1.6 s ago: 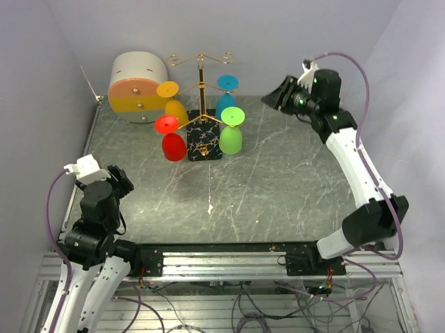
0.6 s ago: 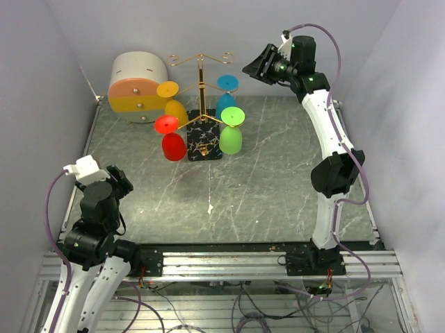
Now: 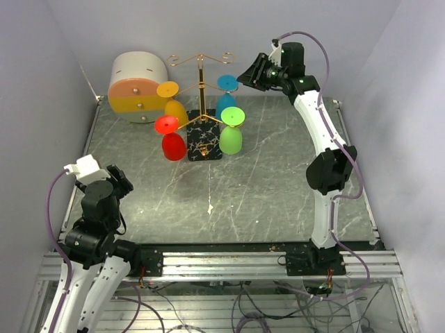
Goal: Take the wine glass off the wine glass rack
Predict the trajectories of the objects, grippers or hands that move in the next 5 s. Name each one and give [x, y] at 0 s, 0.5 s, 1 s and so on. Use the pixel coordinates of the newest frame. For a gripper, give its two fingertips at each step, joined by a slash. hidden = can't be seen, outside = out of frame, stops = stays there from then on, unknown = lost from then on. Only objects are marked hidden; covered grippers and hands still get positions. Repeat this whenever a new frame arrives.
robot's right gripper: [238, 80]/[243, 83] [236, 82]/[241, 85] [233, 81]/[238, 83] [231, 81]/[236, 83] [232, 81]/[237, 82] [232, 80]/[237, 82] [232, 79]/[238, 81] [231, 78]/[236, 79] [231, 78]/[235, 80] [229, 80]/[233, 82] [230, 82]/[231, 82]

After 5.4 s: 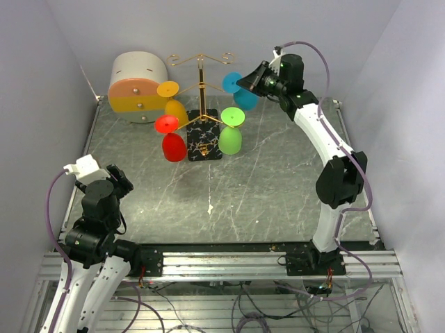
blue wine glass: [240, 92] [235, 94] [230, 92] [226, 88] [258, 75] [286, 105] [272, 126] [241, 138] [223, 147] [205, 149] [198, 152]
robot's left gripper: [104, 179]/[121, 171] [104, 179]/[121, 171] [104, 179]/[121, 171] [104, 179]/[122, 170] [100, 180]/[124, 169] [124, 169]/[137, 166] [155, 166]/[168, 164] [152, 177]/[164, 173] [166, 185]/[174, 178] [171, 184]/[178, 176] [174, 184]/[180, 177]
robot's right gripper: [238, 83]/[239, 83] [235, 85]/[236, 85] [230, 82]/[231, 83] [227, 79]/[228, 80] [256, 67]/[256, 68] [268, 114]/[269, 114] [265, 143]/[266, 142] [214, 164]/[215, 163] [208, 182]/[209, 180] [189, 184]/[190, 183] [182, 189]/[182, 187]

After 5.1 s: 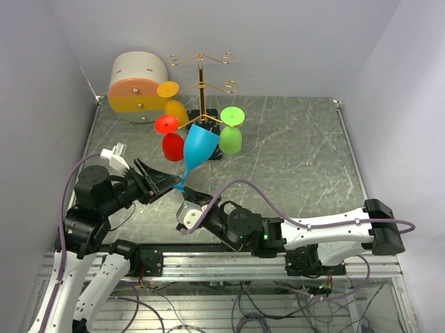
blue wine glass: [197, 153] [205, 169] [194, 169] [193, 170] [193, 172] [202, 165] [260, 110] [306, 85] [307, 121] [305, 136] [305, 139]
robot's left gripper: [175, 184]/[180, 178] [180, 182]/[180, 182] [167, 179]/[167, 179] [161, 184]/[161, 184] [164, 181]/[164, 181] [161, 181]/[165, 179] [130, 171]/[139, 168] [119, 172]/[129, 168] stops
robot's right gripper: [182, 189]/[183, 188] [186, 198]/[190, 190] [224, 195]/[234, 182] [253, 136]/[257, 135] [212, 158]/[223, 144] [208, 158]/[209, 157] [272, 93]/[274, 92] [323, 93]/[324, 94] [323, 123]/[324, 124] [318, 137]/[319, 138] [314, 123]/[332, 135]

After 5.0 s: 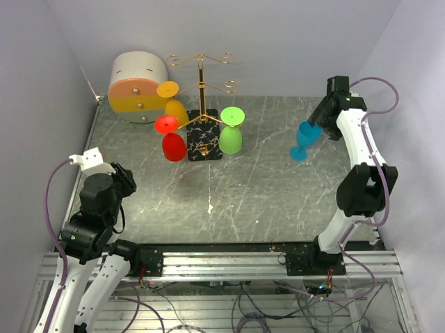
orange wine glass: [173, 104] [173, 104] [173, 104] [173, 104] [173, 104] [173, 104] [173, 104] [173, 104] [170, 101] [176, 101] [180, 90]
robot's left gripper: [121, 174]/[130, 171] [121, 174]/[129, 171] [119, 174]/[127, 171] [121, 150]/[135, 145] [130, 108]/[137, 99] [149, 93]/[152, 85] [157, 94]/[160, 88] [162, 90]/[163, 87] [163, 85]/[163, 85] [169, 84]/[169, 84] [175, 72]/[175, 72]
robot's right gripper: [314, 126]/[330, 137] [267, 58]/[268, 59] [182, 85]/[187, 87] [205, 88]/[211, 88] [268, 126]/[278, 125] [274, 133]/[283, 131] [279, 134]/[288, 133] stops

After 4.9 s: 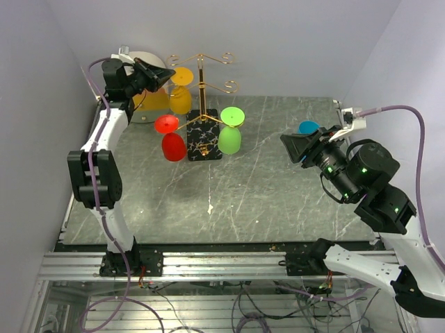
orange wine glass: [181, 91] [176, 85] [164, 65] [166, 66] [180, 105] [181, 127] [183, 149] [186, 162] [201, 153] [239, 109] [294, 67]
robot's left gripper: [174, 72]/[174, 72] [171, 66]/[171, 66] [149, 39]/[149, 39] [146, 53]/[146, 53] [145, 114]/[145, 114] [145, 153]/[145, 153] [142, 167]/[142, 167] [142, 168]/[142, 168] [149, 155]/[141, 161] [155, 143]/[154, 145] [129, 154]/[136, 153]
robot's right gripper: [283, 134]/[291, 133] [279, 133]/[288, 132] [273, 134]/[281, 132] [253, 137]/[260, 133] [237, 144]/[252, 127] [215, 159]/[221, 134] [219, 173]/[215, 142] [214, 169]/[211, 163] [226, 174]/[225, 171] [250, 104]/[251, 103] [286, 71]/[288, 71]

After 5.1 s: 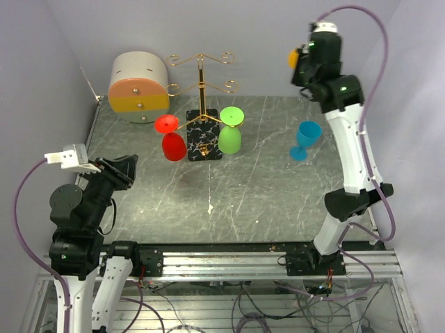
orange wine glass: [302, 61] [294, 106] [282, 126] [283, 137] [282, 141] [278, 143] stops
robot's left gripper: [128, 156]/[135, 154] [131, 169]/[138, 167] [133, 169]/[139, 168] [135, 169]/[141, 168] [135, 169]/[141, 168] [135, 169]/[142, 168] [135, 168]/[145, 165] [148, 132]/[158, 126] [147, 126]/[153, 119] [156, 123]/[159, 118] [159, 125]/[161, 122]
robot's right gripper: [296, 72]/[298, 72] [288, 107]/[290, 107] [270, 128]/[271, 128] [276, 138]/[277, 138] [275, 141]/[277, 141] [274, 136]/[278, 136] [279, 121]/[286, 122] [276, 140]/[283, 139] [279, 140]/[286, 138] stops

